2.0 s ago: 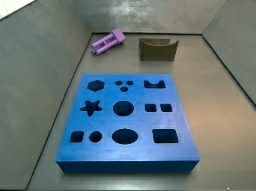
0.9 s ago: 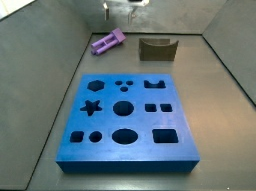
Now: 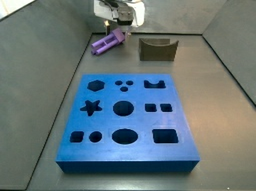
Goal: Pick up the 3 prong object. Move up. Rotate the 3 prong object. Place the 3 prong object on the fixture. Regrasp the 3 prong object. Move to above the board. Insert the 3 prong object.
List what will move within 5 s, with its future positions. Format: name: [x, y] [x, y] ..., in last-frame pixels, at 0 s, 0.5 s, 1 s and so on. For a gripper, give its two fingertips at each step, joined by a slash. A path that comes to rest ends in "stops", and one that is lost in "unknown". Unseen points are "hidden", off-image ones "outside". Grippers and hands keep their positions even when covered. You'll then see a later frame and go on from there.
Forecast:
purple 3 prong object: [109, 41] [109, 41] [109, 42] [107, 42] [107, 39] [105, 27] [101, 19] [99, 18] [99, 17] [100, 16] [103, 15]
gripper: [126, 41]/[110, 36] [126, 45]/[110, 39] [121, 44]/[114, 41] [120, 44]/[113, 42] [120, 41]/[113, 39] [120, 31]/[112, 28] [118, 23]/[110, 21] [117, 25]/[112, 22] [115, 25]/[113, 22] [113, 25]/[115, 22] [112, 25]/[117, 22]

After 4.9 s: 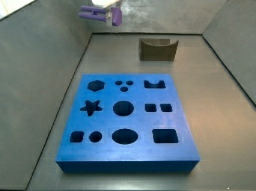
purple 3 prong object: [102, 15] [107, 15] [110, 16] [112, 18] [114, 20] [115, 31] [115, 40] stops
gripper: [112, 25]/[116, 22] [111, 24]/[118, 22] [110, 24]/[119, 23] [109, 23]/[119, 23] [109, 24]/[119, 25] [109, 39]/[119, 39] [105, 47]/[125, 48] [104, 36]/[126, 36] [103, 19]/[126, 20] [103, 23]/[125, 21] [105, 24]/[123, 20]

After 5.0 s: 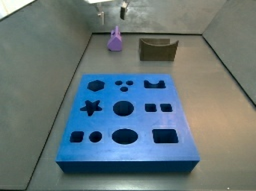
gripper: [105, 24]/[123, 20] [107, 25]/[120, 19] [111, 26]/[116, 19] [115, 26]/[112, 18] [119, 26]/[109, 19] [122, 25]/[106, 19] [125, 24]/[104, 20] [125, 23]/[102, 21] [125, 30]/[102, 28] [125, 43]/[103, 41] [120, 48]/[110, 48]

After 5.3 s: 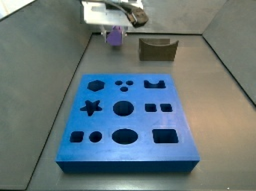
purple 3 prong object: [115, 34] [115, 23] [114, 8] hidden hidden hidden hidden [160, 2] [162, 6] [161, 11] [160, 22]
gripper: [120, 43]/[110, 43] [120, 32]/[110, 32] [119, 17]/[109, 16] outside outside outside outside [171, 8]/[157, 9] [171, 8]/[158, 9] [172, 8]/[158, 8] [168, 25]/[156, 25]

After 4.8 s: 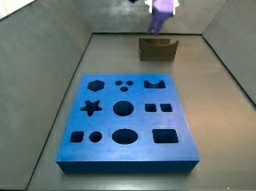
purple 3 prong object: [160, 15] [159, 32] [160, 34] [160, 39] stops
gripper: [169, 17]/[157, 16] [167, 37]/[155, 36] [167, 39]/[155, 39] [175, 37]/[149, 36] [181, 15]/[151, 14] outside outside outside outside outside outside

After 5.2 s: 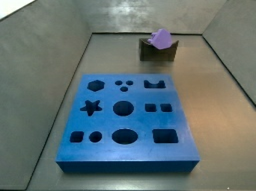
gripper: outside outside [181, 3]/[152, 1] [176, 24]/[150, 25] [174, 41]/[149, 41] [168, 41]/[157, 40] [173, 23]/[160, 21] [178, 1]/outside outside outside outside

